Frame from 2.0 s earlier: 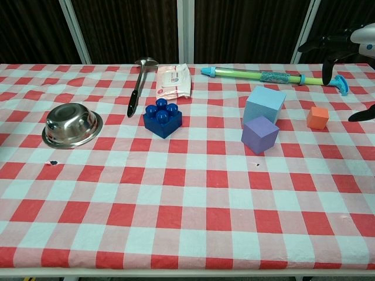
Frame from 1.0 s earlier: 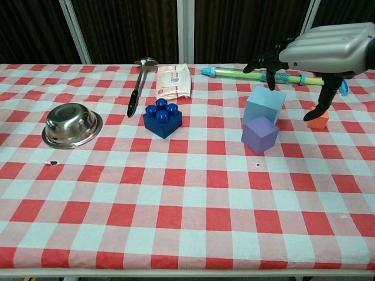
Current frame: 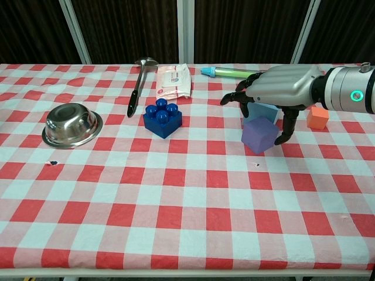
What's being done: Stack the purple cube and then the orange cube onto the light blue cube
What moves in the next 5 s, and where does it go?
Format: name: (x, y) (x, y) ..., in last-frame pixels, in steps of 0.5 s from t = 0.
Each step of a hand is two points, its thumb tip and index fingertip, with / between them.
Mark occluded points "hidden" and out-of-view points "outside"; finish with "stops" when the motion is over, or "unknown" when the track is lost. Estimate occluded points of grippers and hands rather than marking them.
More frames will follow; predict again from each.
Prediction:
purple cube: (260, 135) (260, 135) (261, 136) (258, 125) (273, 79) (283, 73) (287, 77) (280, 78) (281, 79) (279, 81) (277, 84)
five-fingered robot hand: (275, 143)/(246, 117) (271, 145)/(247, 122) (267, 145)/(251, 124) (264, 134)/(248, 113) (281, 89)/(261, 66) (291, 83)/(270, 61) (295, 85)/(275, 66) (289, 86)/(267, 70) (290, 87)/(268, 71) (288, 88)/(266, 73) (287, 90)/(264, 76)

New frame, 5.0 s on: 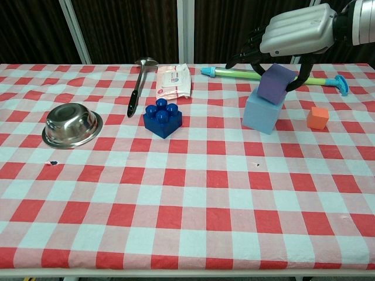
five-fingered robot hand: (287, 90)/(264, 76) (284, 92)/(261, 78) (287, 93)/(255, 78) (285, 70)/(243, 44) (325, 63)/(316, 33) (361, 133)/(359, 108) (339, 117)/(341, 95) (322, 115)/(325, 97) (318, 122)/(322, 105) (312, 124)/(317, 109) (313, 117)/(321, 104)

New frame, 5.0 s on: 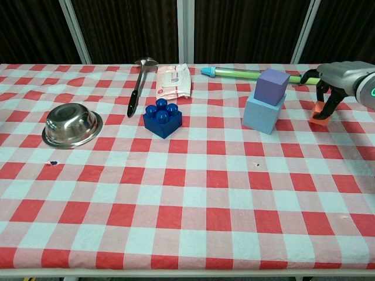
orange cube: (321, 114) (335, 52) (310, 47) (300, 48) (294, 55) (290, 59) (284, 66) (281, 67) (276, 67) stops
five-fingered robot hand: (313, 117)/(321, 104) (326, 57)/(338, 38) (301, 51)/(313, 33) (289, 52)/(301, 35) (282, 57)/(293, 43) (278, 60)/(289, 47) (272, 67)/(282, 54) (270, 68)/(279, 56) (265, 70)/(274, 55) (266, 62)/(274, 43) (271, 50)/(278, 26)

